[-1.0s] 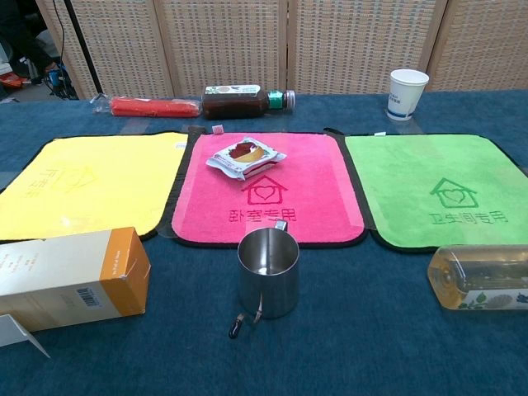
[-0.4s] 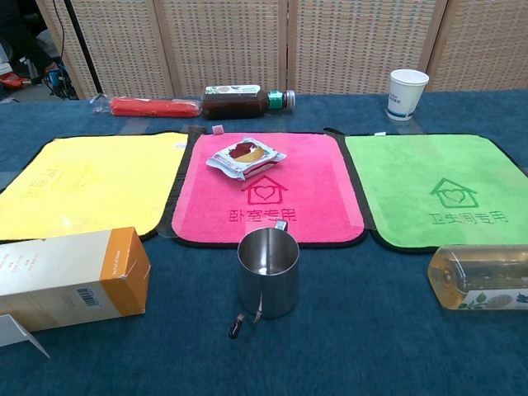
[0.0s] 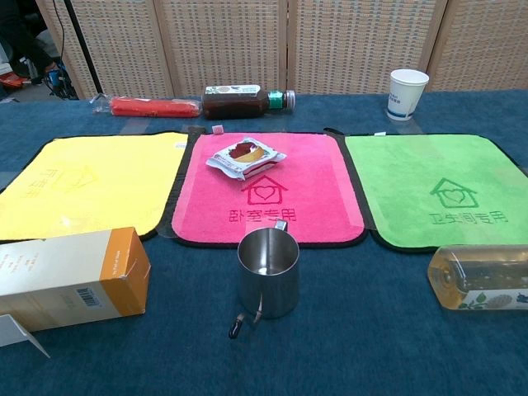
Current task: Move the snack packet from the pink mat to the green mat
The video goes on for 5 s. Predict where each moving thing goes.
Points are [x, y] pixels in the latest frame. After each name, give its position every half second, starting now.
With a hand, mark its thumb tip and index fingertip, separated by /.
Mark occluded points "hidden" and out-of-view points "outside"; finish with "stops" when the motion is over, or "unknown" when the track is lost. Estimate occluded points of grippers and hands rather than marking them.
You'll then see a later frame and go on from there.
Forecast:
white snack packet: [246, 158] [246, 158] [246, 158] [246, 158] [246, 158] [246, 158] [246, 158] [246, 158] [249, 157] [258, 157] [285, 155]
silver five-fingered robot hand: outside outside [429, 102]/[369, 41] [329, 103]/[283, 70] [256, 134]/[214, 116] [235, 153]/[192, 138] [234, 158]/[189, 146] [232, 163]/[188, 153] [243, 162]/[207, 153] [262, 160]/[231, 149] [289, 158]/[259, 148]

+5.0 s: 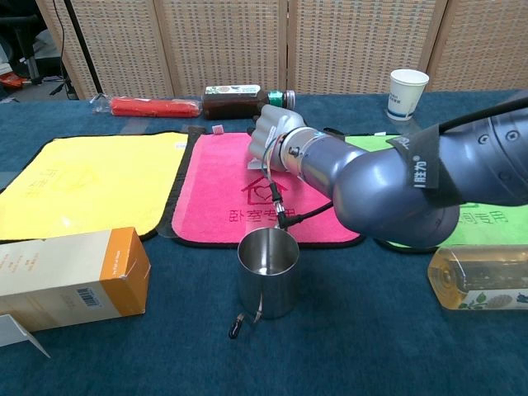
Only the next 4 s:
white snack packet: [285, 155] [315, 152] [342, 152] [365, 153] [393, 155] [408, 156] stops
silver five-fingered robot hand: [289, 158]/[259, 148] [318, 155]/[289, 144] [346, 154]/[318, 142] [371, 154]/[345, 143] [401, 154]/[373, 141] [411, 140]/[377, 119] [394, 111]/[351, 81] [473, 130]/[435, 71] outside

